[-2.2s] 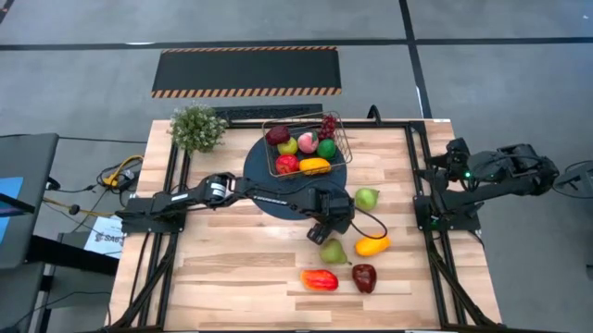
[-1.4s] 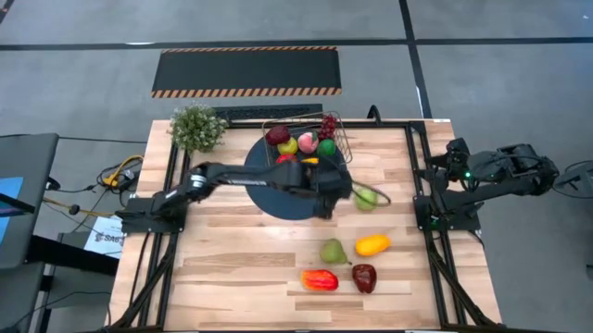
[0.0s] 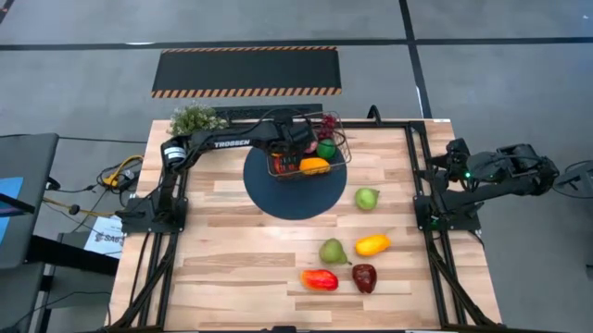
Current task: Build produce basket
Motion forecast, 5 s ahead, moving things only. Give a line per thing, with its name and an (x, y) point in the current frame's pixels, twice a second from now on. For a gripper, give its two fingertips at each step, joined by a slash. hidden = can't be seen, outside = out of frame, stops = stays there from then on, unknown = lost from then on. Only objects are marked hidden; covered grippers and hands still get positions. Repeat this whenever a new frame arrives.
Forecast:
green apple: (367, 199) (367, 199) (367, 199) (367, 199) (367, 199) (367, 199) (367, 199) (367, 199) (366, 198) (371, 202) (367, 184)
robot's left gripper: (289, 136)/(290, 152) (288, 134)/(288, 155) (299, 128)/(300, 151) (348, 168)/(345, 193) (368, 187)/(368, 211) (376, 182)/(380, 205) (373, 180)/(378, 202) (372, 184)/(379, 205) (366, 185)/(374, 204) (374, 194)/(381, 212) (373, 177)/(382, 197)

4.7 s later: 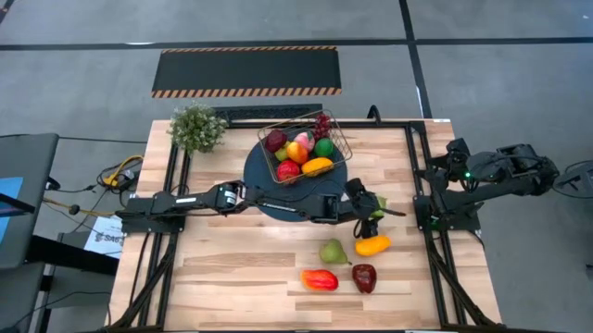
green apple: (375, 206) (362, 169) (322, 142) (318, 148) (319, 151) hidden (320, 159) stops
robot's left gripper: (376, 194)/(382, 212) (360, 159)/(371, 177) (318, 134)/(334, 145) (311, 141)/(327, 151) (311, 142)/(330, 154) (321, 131)/(339, 148) (356, 194)/(365, 220) (372, 222)/(377, 249) (381, 223)/(385, 249) (377, 223)/(380, 248) (370, 228)/(373, 251)

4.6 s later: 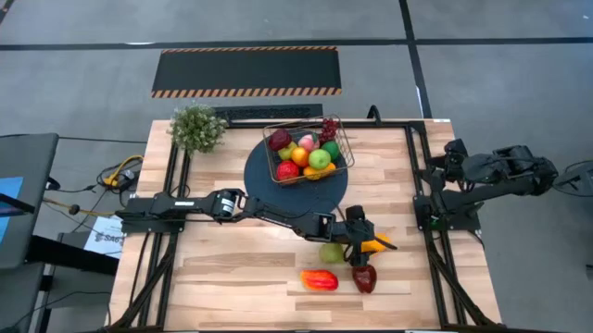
yellow mango: (372, 244) (377, 237) (382, 230) (364, 199) (317, 166) (296, 158) (293, 161) (294, 164) (294, 166) (297, 169) (300, 169)
robot's left gripper: (375, 226)/(377, 250) (369, 227)/(372, 249) (370, 228)/(373, 242) (364, 190)/(371, 204) (295, 152)/(303, 164) (271, 146)/(279, 159) (280, 155)/(287, 167) (291, 156)/(297, 169) (286, 152)/(293, 167) (293, 156)/(301, 174) (309, 219)/(309, 242)

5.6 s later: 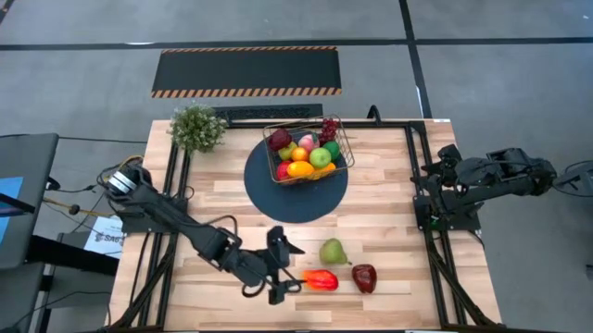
red-orange pepper: (320, 279) (320, 281) (321, 283) (323, 282) (326, 270) (323, 225) (318, 173) (314, 131) (313, 131) (311, 130) (308, 128)
robot's left gripper: (304, 251)/(306, 277) (322, 261)/(323, 285) (325, 272)/(325, 294) (324, 273)/(324, 290) (329, 266)/(331, 283) (326, 215)/(332, 233) (318, 155)/(326, 170) (308, 123)/(315, 137) stops

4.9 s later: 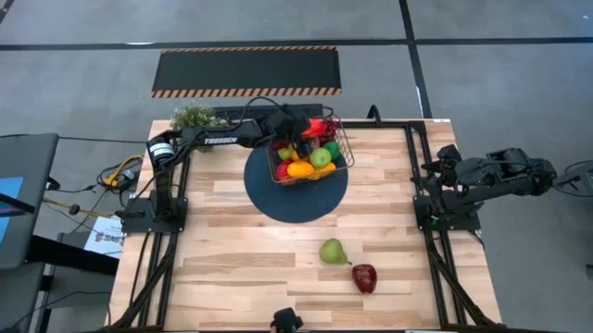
green pear: (334, 253) (334, 253) (334, 253) (334, 253) (334, 254) (332, 256) (330, 258) (333, 255) hidden hidden (336, 130)
robot's left gripper: (305, 124)/(313, 138) (307, 123)/(316, 138) (313, 121)/(320, 140) (337, 194)/(336, 216) (348, 236)/(346, 259) (346, 248)/(343, 270) (338, 249)/(336, 269) (338, 249)/(337, 268) (349, 212)/(349, 231) (339, 154)/(343, 173) (334, 114)/(346, 127)

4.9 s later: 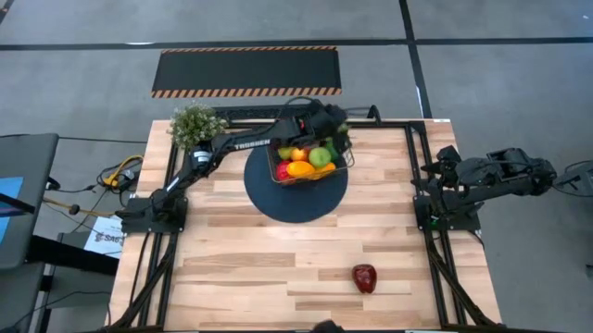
green pear: (336, 130) (333, 131) (330, 135) (327, 138) stops
robot's left gripper: (335, 117)/(346, 132) (331, 114)/(345, 126) (322, 116)/(340, 127) (325, 116)/(343, 131) (356, 143)/(367, 165) (370, 194)/(374, 220) (375, 219)/(380, 248) (379, 232)/(387, 261) (386, 246)/(393, 274) (380, 258)/(384, 283) (367, 261)/(373, 285)

